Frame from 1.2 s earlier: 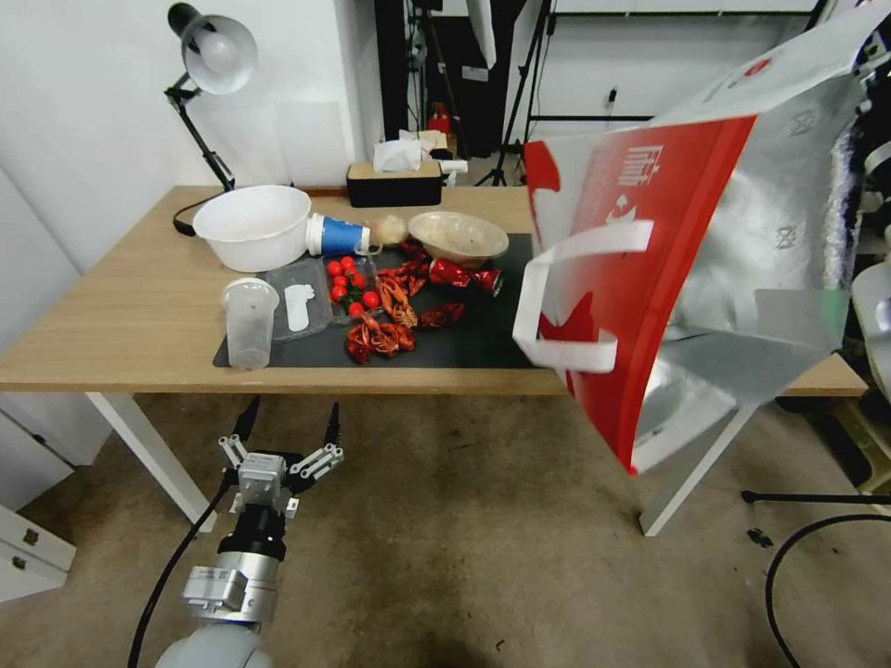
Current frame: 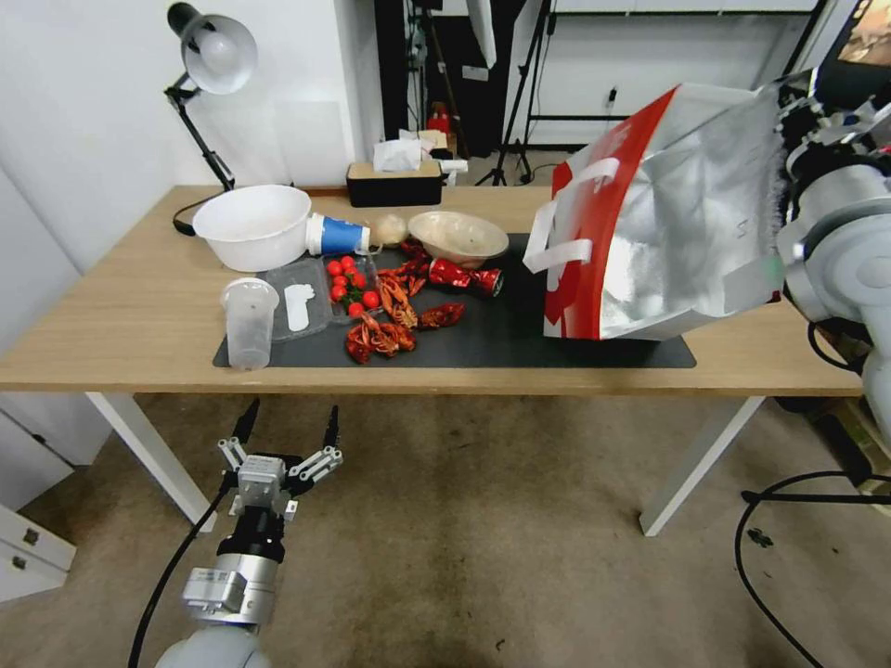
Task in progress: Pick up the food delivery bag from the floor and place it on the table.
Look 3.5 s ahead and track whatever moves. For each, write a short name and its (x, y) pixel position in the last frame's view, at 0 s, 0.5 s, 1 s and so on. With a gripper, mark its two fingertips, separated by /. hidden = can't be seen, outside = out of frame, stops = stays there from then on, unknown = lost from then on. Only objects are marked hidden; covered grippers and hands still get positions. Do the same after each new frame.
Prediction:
red and white delivery bag: (663, 217) (646, 216) (630, 215) stops
robot's right gripper: (790, 87)/(790, 87) (771, 102)/(760, 87) (783, 118)/(750, 77) (805, 144)/(742, 122) (776, 198)/(704, 196) (719, 291)/(645, 296) (682, 382)/(613, 385) (666, 421)/(601, 424)

